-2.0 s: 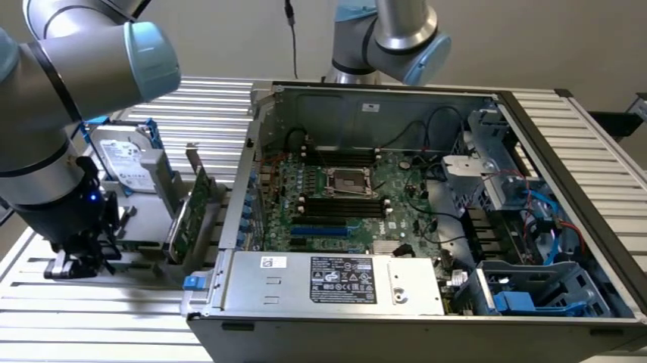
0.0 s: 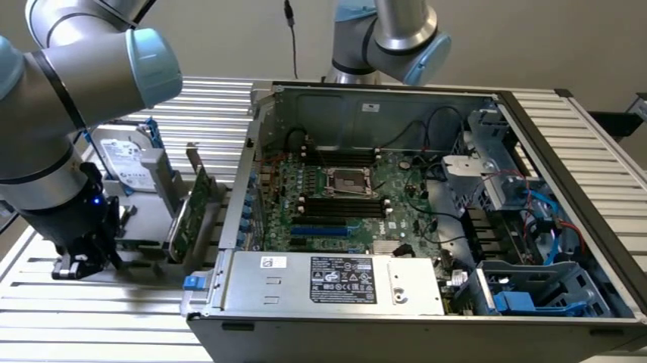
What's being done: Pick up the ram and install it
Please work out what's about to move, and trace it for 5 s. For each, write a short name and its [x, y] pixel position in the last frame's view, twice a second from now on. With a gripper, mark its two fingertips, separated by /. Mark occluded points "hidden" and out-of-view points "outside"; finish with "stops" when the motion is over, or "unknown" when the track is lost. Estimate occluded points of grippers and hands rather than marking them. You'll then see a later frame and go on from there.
green RAM stick: [107, 262] [105, 260] [103, 257] [97, 249] [91, 242] [85, 234] [89, 224] [95, 213] [101, 202] [108, 190] [118, 179]
gripper: [111, 266]/[110, 268] [111, 265]/[110, 268] [107, 260]/[106, 263] [100, 252]/[99, 254] [94, 243]/[92, 245] [91, 233]/[90, 235] [95, 223]/[94, 225] [102, 211]/[100, 214] [111, 199]/[109, 202] [121, 186]/[120, 189] [133, 174]/[132, 177]

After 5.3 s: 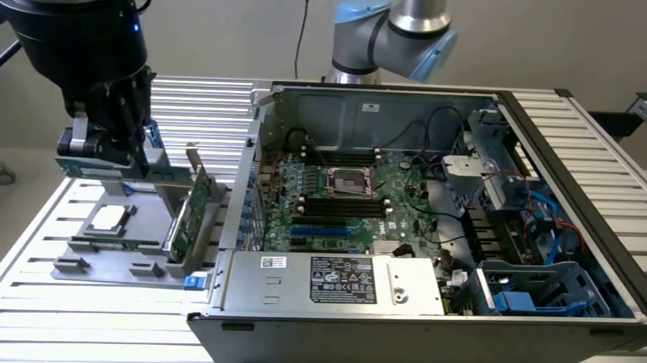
green RAM stick: [124, 172] [141, 166] [157, 161] [174, 159] [190, 156] [207, 156] [224, 155] [241, 155] [257, 156] [273, 156] [290, 155]
gripper: [143, 169]/[142, 172] [160, 163]/[159, 166] [178, 159]/[177, 161] [194, 156]/[193, 158] [211, 154]/[210, 157] [227, 154]/[227, 156] [244, 154]/[244, 157] [260, 154]/[260, 157] [276, 155]/[276, 157] [293, 155]/[293, 158] [308, 158]/[309, 160]

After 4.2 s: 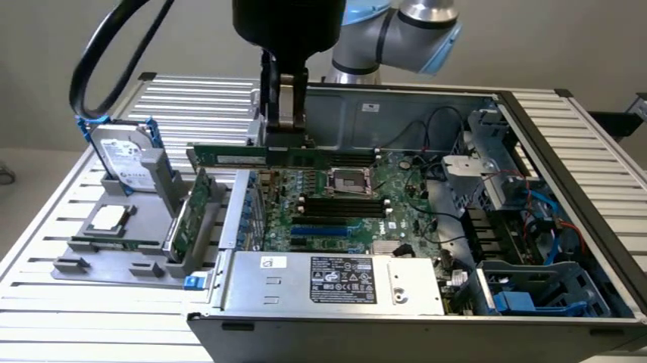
green RAM stick: [263, 156] [280, 155] [296, 154] [313, 153] [330, 151] [342, 147] [351, 145] [353, 146] stops
gripper: [283, 155]/[283, 158] [300, 156]/[300, 159] [314, 158]/[314, 160] [329, 154]/[329, 156] [343, 149]/[344, 151] [355, 145]/[356, 147] [361, 144]/[362, 146] stops

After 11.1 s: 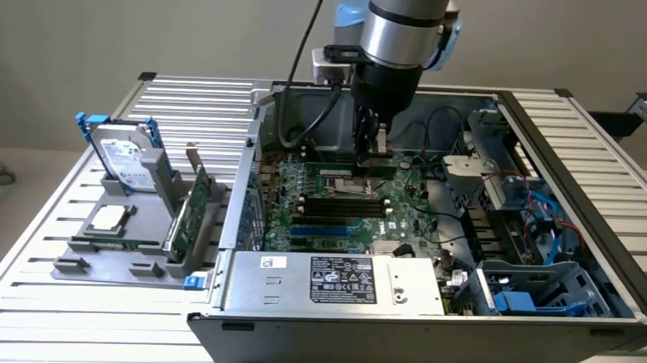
green RAM stick: [351, 171] [351, 176] [351, 181] [351, 186] [350, 190] [349, 193] [348, 196] [348, 197] [347, 199] stops
gripper: [357, 169]/[358, 171] [357, 176]/[358, 177] [357, 180]/[358, 182] [356, 184]/[357, 186] [356, 188]/[356, 190] [355, 192]/[355, 193] [353, 195]/[354, 196] stops

